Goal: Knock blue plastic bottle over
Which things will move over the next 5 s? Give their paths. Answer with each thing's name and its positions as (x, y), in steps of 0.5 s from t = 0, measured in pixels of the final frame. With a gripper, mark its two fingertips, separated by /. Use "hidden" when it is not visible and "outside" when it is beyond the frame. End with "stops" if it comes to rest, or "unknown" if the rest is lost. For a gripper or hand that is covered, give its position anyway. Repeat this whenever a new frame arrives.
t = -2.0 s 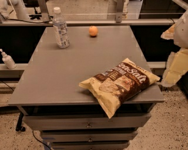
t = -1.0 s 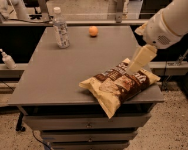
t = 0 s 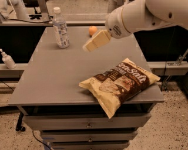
clear plastic water bottle: (61, 30) (61, 30) (61, 30) (61, 30) (61, 30) (61, 30) (61, 30) (62, 30) (66, 28) (73, 20) (75, 13)
robot gripper: (85, 50)/(88, 45) (77, 48)/(81, 42) (60, 44)/(64, 37) (51, 41)/(57, 34) (48, 39)/(54, 31) (48, 37)/(54, 29) (46, 33)/(52, 27) (50, 31)/(54, 26) (57, 28)/(60, 24) (63, 20)/(66, 17) (66, 11)/(69, 8)

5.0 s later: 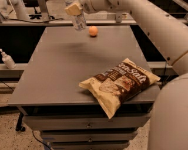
clear plastic water bottle: (75, 13) (76, 11) (77, 21) (79, 32) (80, 42) (77, 44) (75, 47) (73, 47) (73, 49) (72, 51) (71, 52)
robot gripper: (66, 11)/(69, 8) (66, 12)/(69, 9) (69, 25)/(72, 21) (74, 39)/(75, 33) (76, 49)/(78, 42) (74, 51)/(76, 45) (72, 54)/(74, 47) (71, 56)/(73, 46) (73, 56)/(74, 46) (74, 56)/(74, 46) (77, 54)/(77, 44)

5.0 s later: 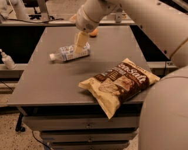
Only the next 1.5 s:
robot gripper: (77, 54)/(77, 44) (83, 51)/(83, 43) (88, 47)/(90, 40) (94, 44)/(95, 38)

